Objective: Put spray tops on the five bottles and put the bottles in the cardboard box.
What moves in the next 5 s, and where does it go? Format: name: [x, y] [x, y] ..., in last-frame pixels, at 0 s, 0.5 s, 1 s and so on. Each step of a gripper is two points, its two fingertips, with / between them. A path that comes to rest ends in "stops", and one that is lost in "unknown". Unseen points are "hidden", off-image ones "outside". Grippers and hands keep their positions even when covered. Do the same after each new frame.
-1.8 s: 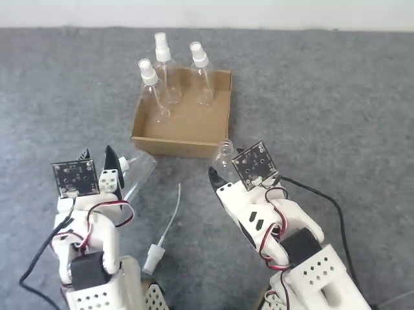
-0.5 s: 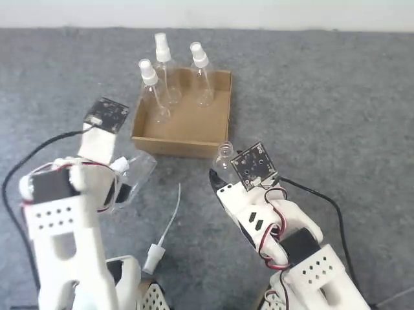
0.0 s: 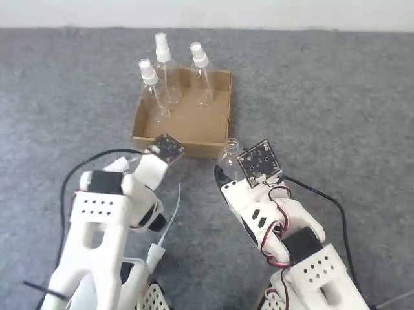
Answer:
white spray top with tube: [160, 242] [160, 242] [160, 242] [152, 226] [140, 198] [84, 183] hidden hidden hidden hidden hidden
left gripper: [139, 223]/[158, 229] [142, 234]/[163, 241] [143, 241]/[165, 248] [143, 230]/[153, 234] [129, 202]/[141, 204] [76, 187]/[87, 184] [36, 210]/[45, 203] [26, 225]/[35, 222] [16, 240]/[24, 241] [15, 253]/[22, 258] [23, 256]/[29, 263]

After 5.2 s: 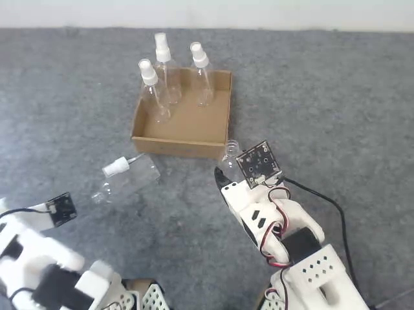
clear plastic bottle: [232, 165] [232, 165] [232, 165] [232, 165] [232, 165] [232, 165] [232, 165] [232, 165] [227, 167] [223, 170] [217, 173]
white spray top with tube: hidden hidden hidden hidden hidden hidden hidden hidden [128, 122] [153, 118] [170, 116]
left gripper: [25, 256]/[31, 263] [31, 241]/[38, 249] [35, 236]/[42, 243] [38, 230]/[46, 238] [38, 215]/[47, 222] [36, 185]/[46, 190] [49, 161]/[60, 163] [75, 139]/[88, 138] [104, 119]/[122, 117] [137, 102]/[157, 100] [151, 97]/[171, 97]
right gripper: [216, 167]/[244, 150] [216, 167]/[244, 150] [216, 167]/[244, 150] [216, 167]/[244, 150] [216, 167]/[244, 150] [216, 167]/[244, 150] [216, 167]/[244, 150] [216, 167]/[244, 150] [212, 171]/[239, 152] [208, 174]/[233, 153] [201, 178]/[224, 155]

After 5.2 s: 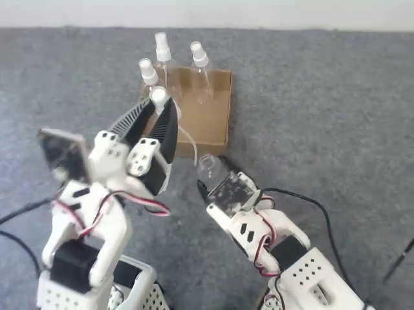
white spray top with tube: [171, 116] [166, 117] [163, 118] [161, 118] [160, 120] [160, 119] [179, 115] [158, 52] [133, 30] [107, 122] [111, 158]
left gripper: [151, 98]/[171, 98] [143, 104]/[164, 102] [139, 106]/[161, 104] [136, 107]/[158, 106] [134, 108]/[157, 108] [133, 109]/[156, 109] [159, 116]/[180, 117] [156, 117]/[169, 119] [153, 118]/[162, 119] [129, 118]/[138, 119] [91, 118]/[100, 118]

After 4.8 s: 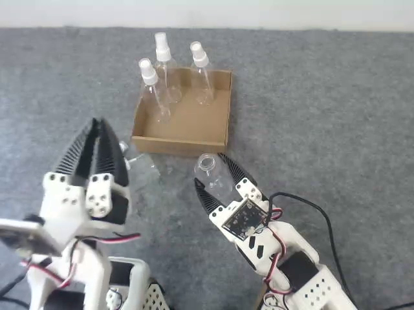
white spray top with tube: [111, 157] [110, 158] [109, 160] [108, 160] [108, 161] [107, 161] [105, 163] [103, 164] hidden [72, 152] [102, 132]
left gripper: [94, 118]/[102, 118] [87, 120]/[98, 119] [82, 123]/[96, 123] [91, 133]/[106, 135] [99, 143]/[116, 146] [104, 150]/[121, 155] [105, 155]/[120, 158] [107, 160]/[118, 162] [83, 155]/[95, 157] [72, 132]/[85, 134] [100, 109]/[115, 109]

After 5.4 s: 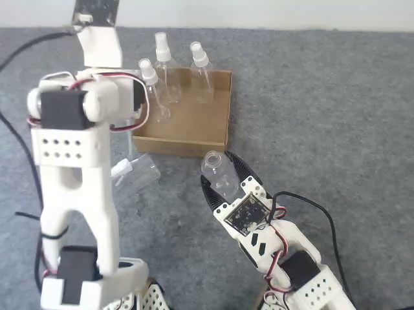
clear plastic bottle: [220, 174] [220, 174] [224, 171] [223, 172] [223, 172] [223, 172] [225, 172] [229, 171] [231, 170] [233, 168] [234, 165]
white spray top with tube: [127, 116] [142, 94] [182, 85] [195, 97] [197, 102] [201, 116] [209, 127] [206, 129] [187, 117] [189, 115] [189, 114]
left gripper: [122, 90]/[139, 89] [131, 68]/[151, 65] [166, 59]/[186, 57] [175, 76]/[195, 76] [179, 82]/[199, 83] [187, 97]/[206, 98] [197, 108]/[214, 111] [209, 128]/[221, 131] [211, 140]/[216, 142] [210, 145]/[224, 151] [194, 146]/[218, 156]
right gripper: [201, 174]/[225, 150] [201, 174]/[225, 150] [207, 170]/[232, 148] [205, 172]/[230, 149] [205, 172]/[230, 149] [205, 172]/[230, 149] [207, 171]/[231, 149] [210, 169]/[235, 147] [212, 168]/[237, 147] [213, 166]/[240, 145] [215, 163]/[243, 142]

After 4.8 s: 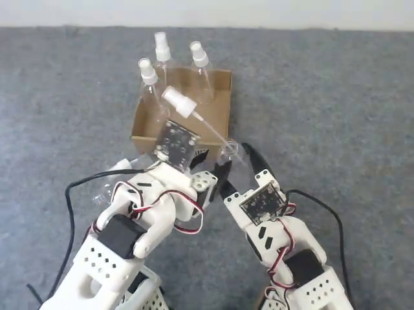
clear plastic bottle: [234, 165] [234, 165] [235, 164] [228, 166] [216, 175] [211, 181] [206, 187] [207, 189] [206, 188] [218, 172] [229, 157]
white spray top with tube: [190, 113] [188, 114] [184, 115] [163, 124] [131, 146] [136, 147] [156, 152] [194, 173] [193, 174] [210, 158] [226, 142]
left gripper: [208, 149]/[232, 160] [173, 142]/[199, 150] [149, 143]/[177, 144] [129, 127]/[153, 126] [115, 121]/[133, 118] [122, 120]/[140, 119] [140, 119]/[158, 123] [164, 130]/[180, 136] [143, 126]/[160, 130] [116, 126]/[134, 125] [90, 126]/[107, 121]
right gripper: [215, 163]/[243, 143] [215, 162]/[243, 142] [216, 161]/[243, 141] [208, 164]/[235, 142] [196, 175]/[221, 150] [191, 183]/[215, 156] [186, 190]/[208, 163] [187, 192]/[206, 164] [187, 191]/[206, 164] [198, 171]/[222, 147] [208, 151]/[238, 129]

